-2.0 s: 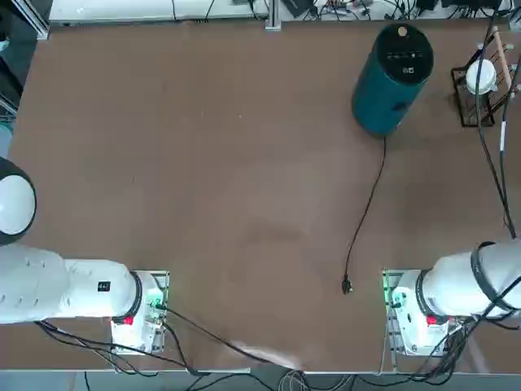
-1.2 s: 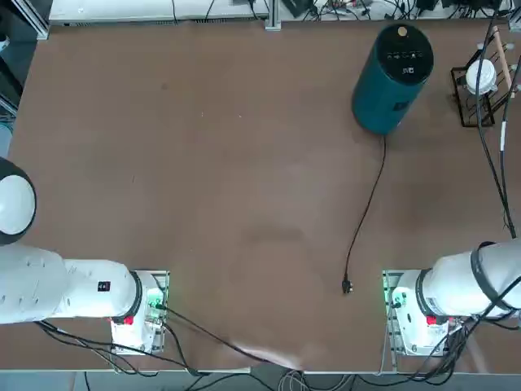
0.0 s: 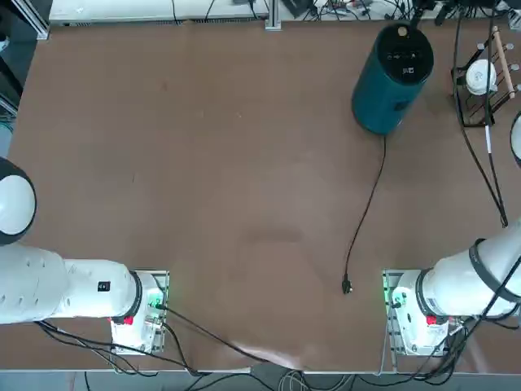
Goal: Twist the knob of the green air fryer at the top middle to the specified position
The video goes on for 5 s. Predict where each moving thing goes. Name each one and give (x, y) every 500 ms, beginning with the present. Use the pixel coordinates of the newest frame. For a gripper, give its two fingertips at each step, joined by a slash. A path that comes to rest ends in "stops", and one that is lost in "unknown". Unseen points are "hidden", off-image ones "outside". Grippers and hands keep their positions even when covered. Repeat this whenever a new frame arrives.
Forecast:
right gripper: (413, 27)/(438, 24) (400, 25)/(418, 30) (397, 27)/(417, 31) (395, 29)/(416, 31) (394, 29)/(415, 30) (392, 29)/(414, 30) (392, 29)/(414, 30) (392, 29)/(414, 30) (393, 30)/(414, 31) stops

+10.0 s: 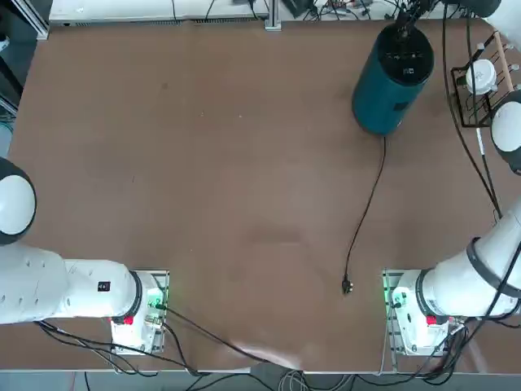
right gripper: (401, 29)/(405, 37) (403, 28)/(404, 37) (405, 28)/(403, 37) (406, 28)/(403, 37) (407, 28)/(403, 38) (408, 27)/(404, 37) (412, 24)/(407, 41) (412, 22)/(407, 42) (416, 15)/(410, 34) (423, 6)/(415, 21) (428, 2)/(418, 15)

